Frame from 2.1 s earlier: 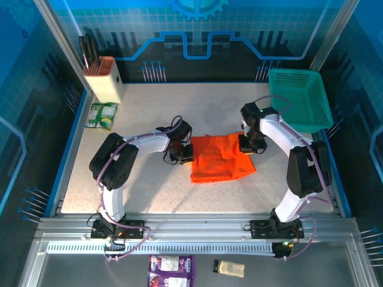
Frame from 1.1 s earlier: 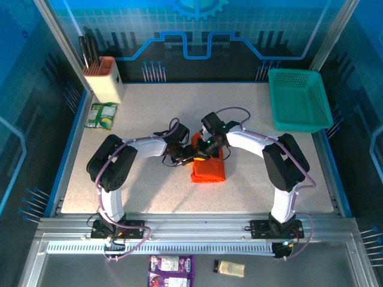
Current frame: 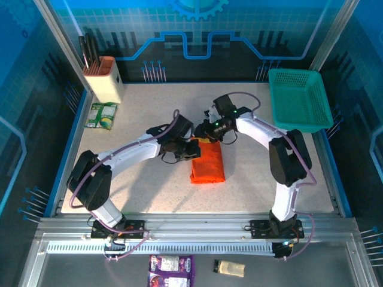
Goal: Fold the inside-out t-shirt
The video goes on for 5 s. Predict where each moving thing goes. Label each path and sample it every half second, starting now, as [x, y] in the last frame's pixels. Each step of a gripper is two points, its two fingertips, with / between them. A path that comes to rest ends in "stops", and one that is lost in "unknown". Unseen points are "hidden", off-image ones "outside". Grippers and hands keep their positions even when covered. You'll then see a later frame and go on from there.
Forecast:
robot's left gripper: [199, 156]/[199, 156] [193, 177]/[194, 177] [182, 158]/[182, 158] [194, 168]/[195, 168] [192, 165]/[192, 165] [206, 167]/[207, 167] [197, 153]/[198, 153] [181, 150]/[182, 150] [179, 143]/[180, 143] [182, 155]/[182, 155] [182, 158]/[182, 158]
robot's right gripper: [194, 138]/[199, 141] [200, 141]/[204, 143] [221, 158]/[225, 161] [212, 164]/[217, 166] [215, 160]/[219, 162] [215, 152]/[219, 154] [215, 146]/[220, 147] [219, 158]/[224, 159] [224, 160]/[233, 162] [222, 166]/[232, 168] [224, 165]/[232, 167]

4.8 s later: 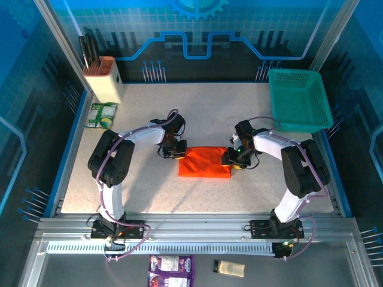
orange t-shirt: [205, 162] [205, 162] [232, 154] [279, 139] [260, 152] [236, 166] [219, 158] [226, 155] [241, 154] [245, 155] [245, 157]
robot's left gripper: [182, 158]/[182, 158] [182, 157]/[182, 157] [175, 149]/[175, 149] [170, 147]/[170, 147] [167, 146]/[167, 146] [162, 147]/[162, 147] [173, 153]/[173, 153] [201, 150]/[201, 150] [217, 159]/[217, 159] [221, 150]/[221, 150] [203, 146]/[203, 146]
robot's right gripper: [224, 165]/[232, 167] [226, 166]/[228, 166] [253, 148]/[253, 148] [288, 126]/[288, 126] [261, 141]/[261, 141] [217, 167]/[218, 167] [215, 147]/[215, 147] [249, 150]/[250, 150] [257, 149]/[258, 149] [283, 133]/[283, 133] [274, 135]/[275, 135]

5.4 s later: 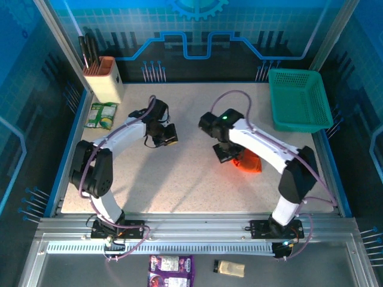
orange t-shirt: [246, 159] [228, 161] [210, 164] [195, 165] [193, 161] [193, 161] [175, 155] [146, 147] [119, 145] [108, 143] [104, 142]
robot's left gripper: [175, 142]/[176, 142] [159, 145]/[160, 144] [179, 154]/[180, 154] [176, 159]/[176, 159] [168, 151]/[173, 150] [168, 163]/[174, 161] [160, 159]/[161, 159] [123, 146]/[123, 146] [96, 148]/[96, 148] [84, 140]/[85, 140] [70, 132]/[87, 133]
robot's right gripper: [232, 157]/[232, 157] [182, 171]/[186, 169] [195, 152]/[202, 152] [208, 157]/[214, 158] [213, 150]/[220, 151] [216, 158]/[223, 159] [217, 160]/[224, 161] [218, 161]/[225, 162] [216, 158]/[222, 159] [218, 158]/[224, 159] [229, 153]/[244, 154]

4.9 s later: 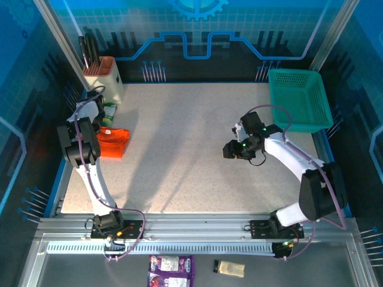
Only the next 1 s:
robot's left gripper: [74, 134]/[85, 136] [91, 126]/[113, 122] [119, 142]/[139, 138]
robot's right gripper: [225, 156]/[235, 157] [256, 143]/[278, 146] [255, 138]/[276, 139]

